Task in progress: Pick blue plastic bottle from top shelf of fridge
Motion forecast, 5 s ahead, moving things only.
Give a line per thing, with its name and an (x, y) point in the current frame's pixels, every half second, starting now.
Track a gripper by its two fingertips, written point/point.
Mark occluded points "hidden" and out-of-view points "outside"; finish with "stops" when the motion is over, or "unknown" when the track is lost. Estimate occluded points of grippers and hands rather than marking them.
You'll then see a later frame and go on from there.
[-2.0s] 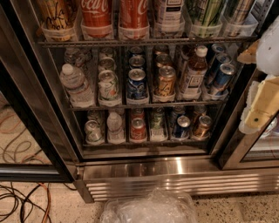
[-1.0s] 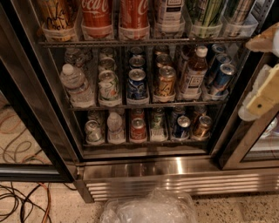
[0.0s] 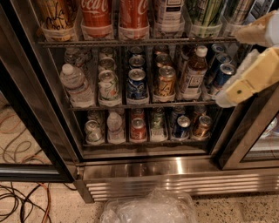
robot gripper with yellow fingers: (219, 103)/(235, 35) (180, 96)/(213, 36) (151, 88)/(196, 35) (127, 81)/(182, 33) (113, 73)/(180, 30) (108, 61)/(178, 25) (110, 51)/(180, 23) (118, 45)/(184, 20) (124, 40)/(187, 19) (130, 36)/(189, 18) (135, 32)/(191, 17)

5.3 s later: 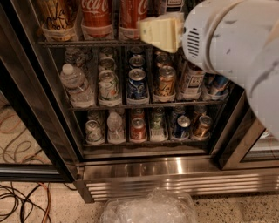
robot gripper with yellow fingers: (139, 30)/(192, 16) (146, 22)/(193, 10) (148, 16)/(193, 7) (149, 11)/(193, 4) (150, 6)/(192, 2) (145, 8)/(187, 5) (145, 9)/(184, 7) (148, 9)/(183, 9) (151, 8)/(181, 8) (151, 7)/(180, 7) (152, 6)/(180, 6)

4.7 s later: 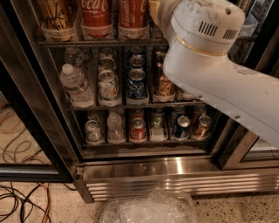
plastic tea bottle with blue-white label: (166, 11) (166, 10) (166, 8) (167, 7) (170, 5) (173, 4) (183, 3) (189, 5) (187, 7) (171, 20) (156, 40)
robot gripper with yellow fingers: (151, 7)/(180, 7) (152, 5)/(180, 5) (153, 4)/(181, 4) (155, 2)/(182, 2) (157, 1)/(185, 1) (160, 0)/(188, 0) (170, 1)/(198, 1) (174, 3)/(204, 3) (171, 4)/(202, 4) (153, 24)/(189, 16) (135, 60)/(179, 39)

